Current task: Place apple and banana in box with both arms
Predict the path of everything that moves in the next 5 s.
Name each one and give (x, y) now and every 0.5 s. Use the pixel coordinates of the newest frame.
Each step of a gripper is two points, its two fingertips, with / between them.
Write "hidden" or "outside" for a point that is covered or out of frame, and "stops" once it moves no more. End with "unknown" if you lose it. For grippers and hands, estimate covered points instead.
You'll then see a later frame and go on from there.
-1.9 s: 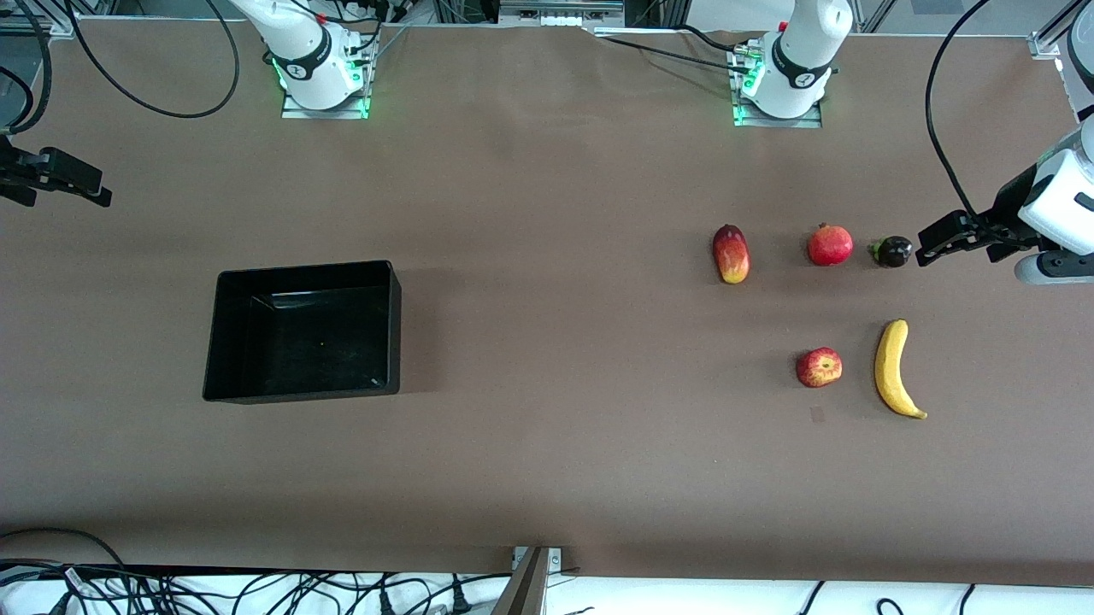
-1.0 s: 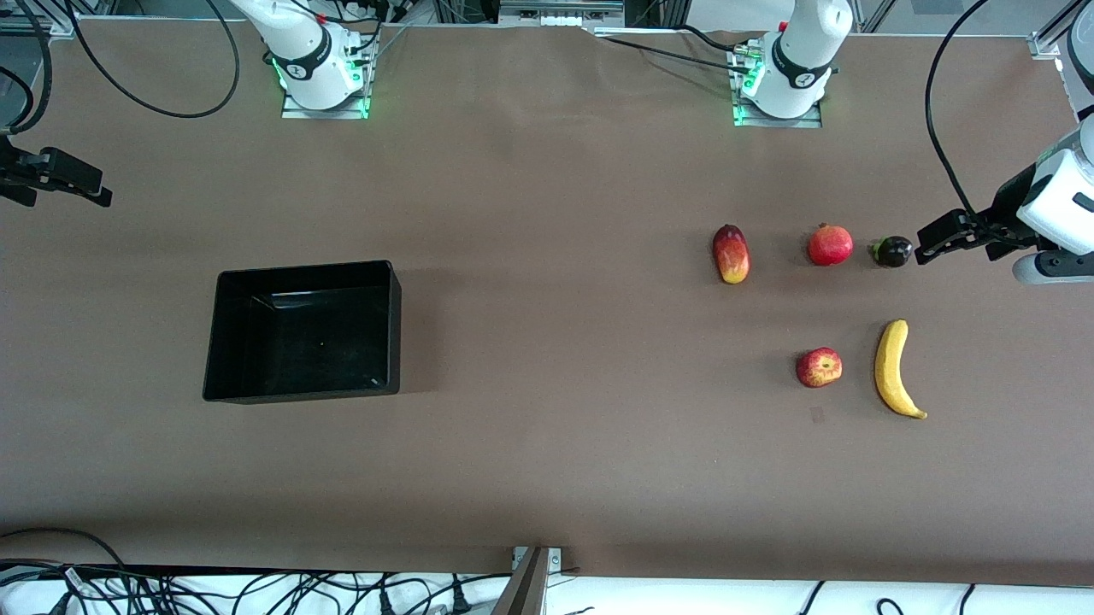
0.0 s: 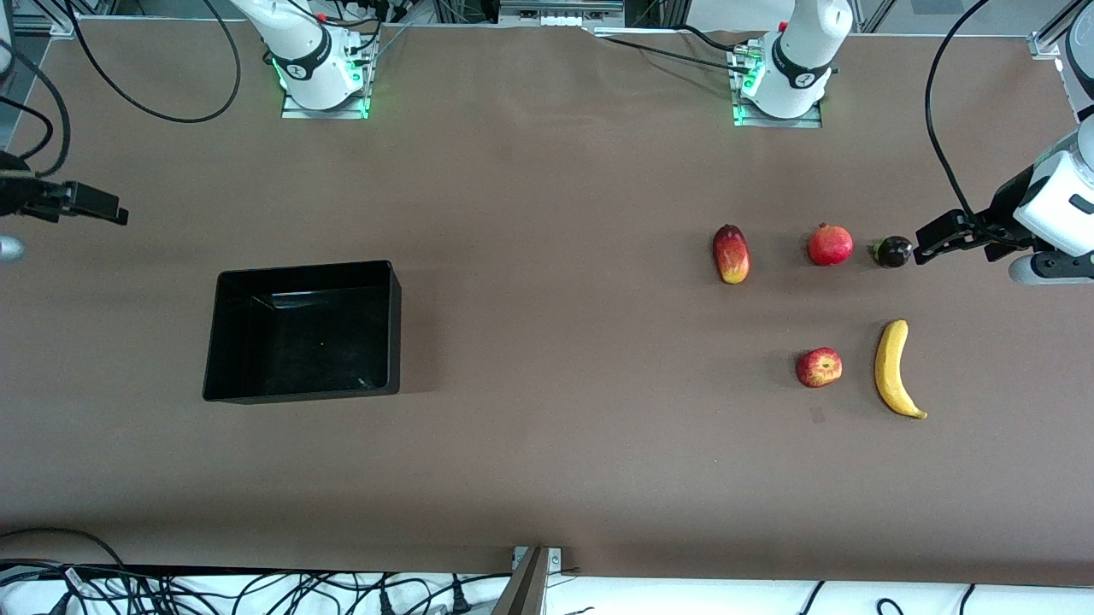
black plastic box: (304, 331) (304, 331) (304, 331) (304, 331) (311, 334) (333, 341) (361, 348) (491, 337) (588, 331) (640, 330) (655, 334)
robot's right gripper: (59, 215)/(122, 218) (126, 287)/(179, 290) (174, 313)/(222, 316) (199, 335)/(237, 337) (223, 339)/(227, 339) (220, 344)/(222, 344) (275, 343)/(277, 343) (412, 318)/(415, 319) (498, 328)/(500, 329) (559, 323)/(561, 324) (567, 327)/(569, 328)

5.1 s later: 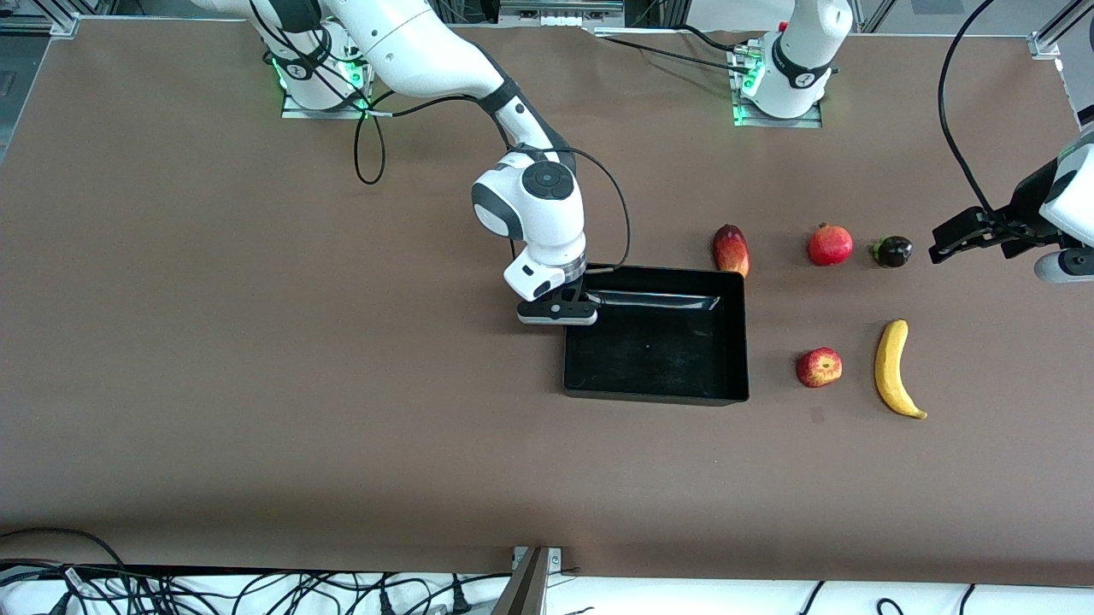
red-yellow apple: (819, 367) (819, 367) (819, 367) (819, 367) (819, 367) (819, 367) (819, 367) (819, 367) (819, 367) (818, 364) (799, 349)
robot's left gripper: (934, 257)/(1001, 253) (934, 257)/(1000, 253) (931, 258)/(997, 253) (922, 266)/(987, 261) (884, 344)/(941, 338) (858, 387)/(910, 381) (826, 397)/(872, 390) (805, 386)/(849, 380) (796, 378)/(838, 371) (799, 378)/(828, 373) (794, 357)/(827, 353)
robot's right gripper: (567, 332)/(569, 333) (556, 332)/(579, 333) (482, 315)/(537, 325) (307, 313)/(368, 322) (124, 287)/(191, 289) (72, 254)/(139, 249) (70, 237)/(142, 231) (39, 196)/(108, 192) (43, 195)/(114, 190) stops

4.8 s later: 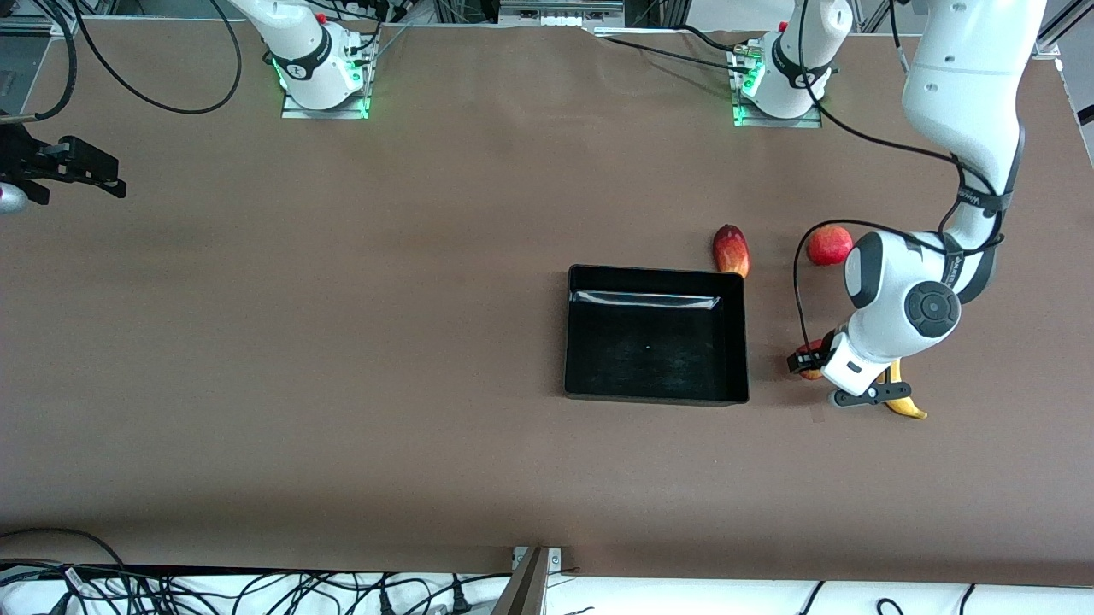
red-yellow apple: (815, 359) (767, 330) (730, 307) hidden hidden hidden hidden hidden (631, 301) stops
robot's left gripper: (795, 368)/(826, 363) (779, 334)/(815, 329) (690, 315)/(724, 310) (638, 319)/(669, 314) (623, 312)/(653, 307) (616, 313)/(645, 307) (608, 311)/(650, 303) (617, 304)/(663, 294) (709, 322)/(759, 311) (811, 333)/(860, 332) (860, 350)/(908, 353)

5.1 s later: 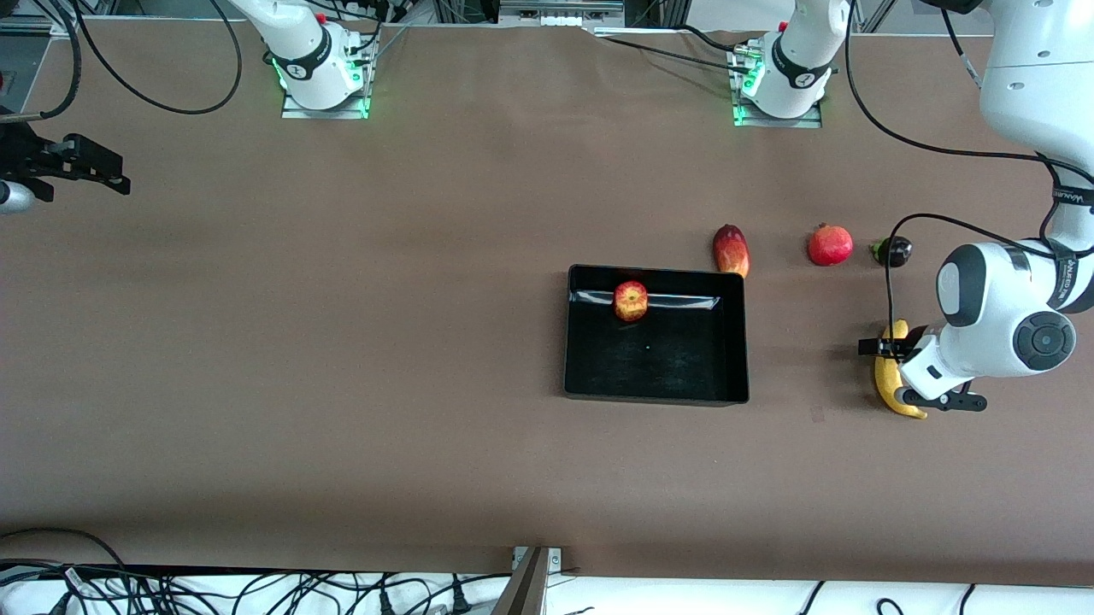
yellow banana: (894, 369) (894, 369) (893, 368) (885, 359) (833, 331) (749, 303) (710, 309) (698, 318) (689, 326) (685, 335) (685, 344)
robot's left gripper: (863, 350)/(911, 354) (859, 363)/(906, 368) (865, 366)/(893, 369) (869, 367)/(887, 368) (813, 331)/(831, 331) (733, 312)/(751, 310) (692, 316)/(710, 314) (678, 327)/(695, 324) (673, 336)/(690, 332) (668, 344)/(684, 340) (664, 351)/(680, 347)

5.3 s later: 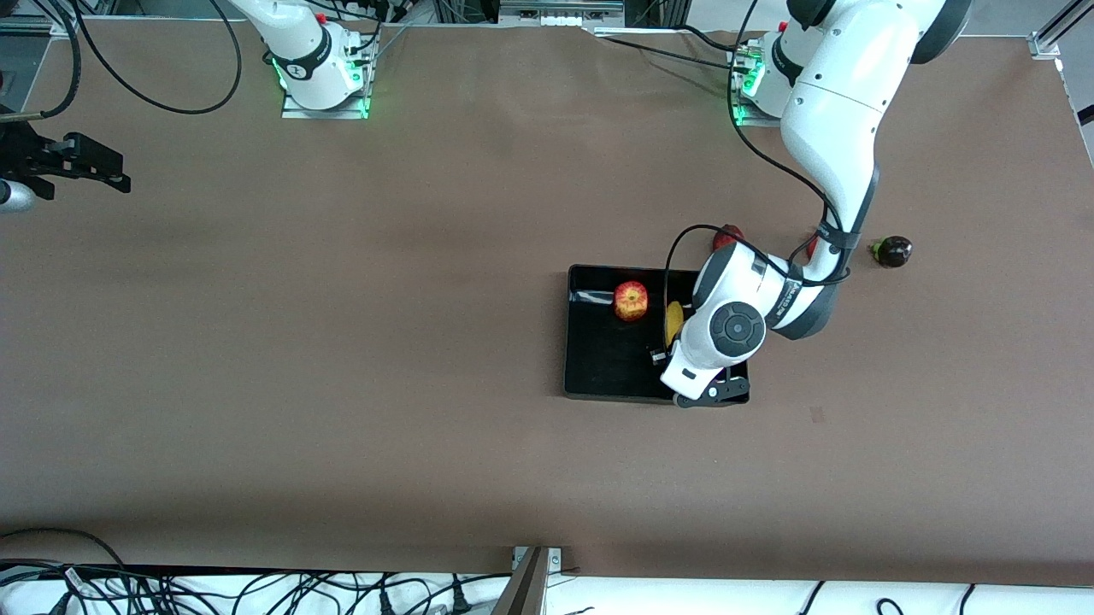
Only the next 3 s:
robot's left gripper: (666, 356)/(683, 352) (660, 350)/(703, 339) (692, 332)/(742, 318) (805, 290)/(865, 282) (908, 229)/(976, 222) (959, 199)/(1032, 197) (961, 199)/(1035, 197)

